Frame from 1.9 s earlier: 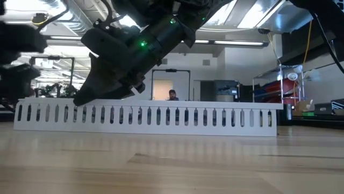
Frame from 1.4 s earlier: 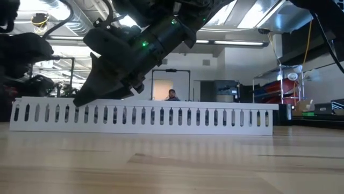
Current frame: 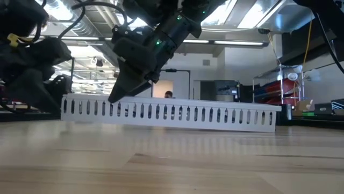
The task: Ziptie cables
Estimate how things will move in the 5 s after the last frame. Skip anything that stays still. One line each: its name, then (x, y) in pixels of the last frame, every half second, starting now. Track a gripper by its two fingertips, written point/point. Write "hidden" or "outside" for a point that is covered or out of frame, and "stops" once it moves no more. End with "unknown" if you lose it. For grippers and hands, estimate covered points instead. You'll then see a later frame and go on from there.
white slotted cable duct: (168, 114) (167, 114) (166, 114) (163, 117) (159, 117) (158, 117) (158, 117) (163, 112) (161, 112) (151, 110) (146, 108)
long white duct cover: (174, 102) (173, 101) (171, 101) (168, 105) (161, 104) (158, 104) (158, 104) (163, 98) (160, 97) (152, 97) (146, 95)
robot's left gripper: (77, 112)/(61, 113) (73, 113)/(57, 114) (73, 111)/(55, 108) (73, 111)/(58, 108) (69, 114)/(53, 113) (70, 115)/(53, 113) (70, 115)/(54, 113) (70, 111)/(53, 109) (73, 103)/(56, 100) (57, 97)/(41, 92) (70, 91)/(58, 85)
robot's right gripper: (110, 98)/(118, 99) (110, 98)/(118, 100) (109, 98)/(117, 99) (106, 103)/(114, 104) (97, 102)/(105, 105) (85, 100)/(96, 104) (97, 89)/(110, 96) (119, 77)/(129, 82) (101, 78)/(116, 84) (123, 120)/(136, 118) (100, 63)/(116, 72)

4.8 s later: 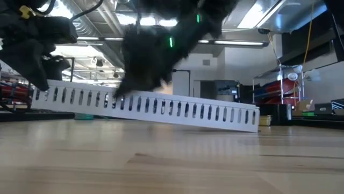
white slotted cable duct: (146, 108) (144, 109) (143, 110) (140, 114) (146, 117) (153, 117) (153, 117) (159, 117) (157, 117) (156, 117) (154, 117)
long white duct cover: (147, 95) (145, 96) (143, 97) (139, 101) (142, 104) (149, 104) (149, 104) (155, 105) (157, 105) (159, 105) (161, 105)
robot's left gripper: (62, 95)/(49, 90) (72, 94)/(60, 89) (61, 98)/(49, 95) (54, 97)/(42, 94) (58, 96)/(42, 93) (37, 95)/(24, 90) (42, 108)/(28, 104) (59, 103)/(48, 98) (71, 106)/(61, 101) (41, 106)/(24, 103) (65, 110)/(55, 105)
robot's right gripper: (115, 99)/(129, 100) (115, 85)/(124, 87) (115, 109)/(115, 109) (111, 117)/(111, 117) (110, 117)/(110, 117) (173, 76)/(173, 76) (277, 106)/(277, 106) (281, 135)/(281, 135) (270, 133)/(270, 133) stops

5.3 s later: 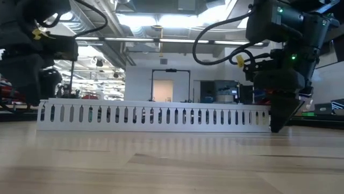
white slotted cable duct: (153, 117) (153, 117) (142, 117) (142, 117) (142, 117) (144, 117) (147, 117) (139, 116) (132, 115) (128, 114) (138, 117)
long white duct cover: (161, 105) (161, 105) (149, 105) (149, 104) (148, 104) (149, 104) (152, 104) (145, 103) (137, 102) (134, 101) (144, 103)
robot's left gripper: (53, 111)/(40, 106) (51, 114)/(38, 109) (54, 126)/(39, 123) (54, 126)/(40, 123) (41, 115)/(23, 111) (40, 128)/(18, 128) (49, 131)/(27, 132) (49, 131)/(29, 131) (48, 132)/(28, 132) (48, 132)/(26, 133) (42, 110)/(21, 106)
robot's right gripper: (274, 132)/(274, 132) (285, 107)/(285, 107) (258, 116)/(258, 116) (252, 116)/(252, 116) (265, 111)/(265, 111) (262, 109)/(262, 109) (268, 112)/(268, 112) (264, 113)/(264, 113) (255, 115)/(255, 115) (250, 116)/(250, 116) (278, 118)/(278, 118)

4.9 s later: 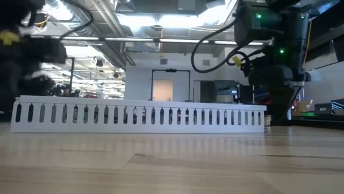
white slotted cable duct: (138, 117) (138, 117) (138, 117) (156, 117) (153, 117) (152, 117) (153, 117) (155, 117) (153, 117) (154, 117) (156, 117)
long white duct cover: (144, 103) (144, 103) (144, 103) (160, 105) (157, 105) (156, 105) (157, 105) stops
robot's left gripper: (43, 122)/(21, 121) (60, 73)/(45, 61) (79, 96)/(66, 89) (94, 101)/(83, 103) (60, 83)/(47, 81) (44, 116)/(32, 117) (54, 120)/(47, 122) (59, 120)/(59, 120) (49, 123)/(49, 123) (53, 131)/(53, 131) (56, 130)/(56, 130)
robot's right gripper: (279, 119)/(279, 119) (271, 109)/(271, 109) (273, 131)/(273, 131) (277, 91)/(277, 91) (213, 60)/(213, 60) (187, 88)/(187, 88) (164, 90)/(164, 90) (160, 100)/(160, 100) (161, 101)/(161, 101) (151, 107)/(151, 107) (137, 120)/(137, 120)

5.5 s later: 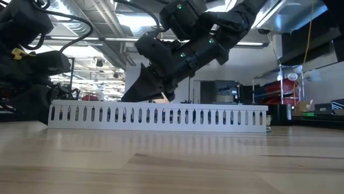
white slotted cable duct: (157, 117) (154, 117) (150, 117) (147, 116) (146, 116) (146, 116) (146, 116) (149, 116) (151, 116) stops
long white duct cover: (160, 106) (157, 105) (153, 105) (150, 105) (149, 105) (148, 105) (146, 105) (148, 105) (151, 105) stops
robot's left gripper: (57, 129)/(57, 129) (57, 128)/(57, 128) (58, 118)/(58, 118) (62, 117)/(62, 117) (40, 120)/(40, 120) (48, 130)/(48, 130) (50, 129)/(50, 129) (51, 129)/(51, 129) (51, 130)/(51, 130) (53, 128)/(53, 128) (52, 81)/(52, 81)
robot's right gripper: (129, 125)/(129, 125) (123, 124)/(123, 124) (121, 121)/(121, 121) (121, 121)/(121, 121) (121, 120)/(121, 120) (120, 119)/(120, 119) (114, 120)/(114, 120) (119, 125)/(119, 125) (123, 124)/(123, 124) (116, 107)/(116, 107) (154, 72)/(156, 77)

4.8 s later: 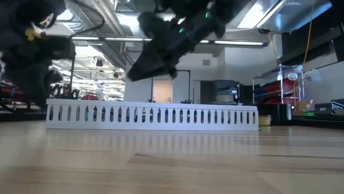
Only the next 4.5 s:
white slotted cable duct: (153, 116) (154, 116) (158, 117) (161, 117) stops
long white duct cover: (152, 105) (153, 105) (157, 105) (161, 106) stops
robot's left gripper: (47, 111)/(47, 111) (58, 102)/(58, 102) (86, 96)/(86, 96) (97, 26)/(97, 26) (91, 37)/(91, 37) (91, 33)/(91, 33) (81, 34)/(81, 34) (78, 49)/(78, 49) (85, 41)/(85, 41) (85, 41)/(85, 41)
robot's right gripper: (128, 80)/(129, 81) (179, 90)/(178, 94) (191, 87)/(190, 89) (191, 31)/(191, 32) (239, 41)/(238, 42) (259, 27)/(258, 28) (261, 40)/(260, 40) (261, 47)/(260, 48) (260, 64)/(259, 64) (265, 83)/(265, 83)

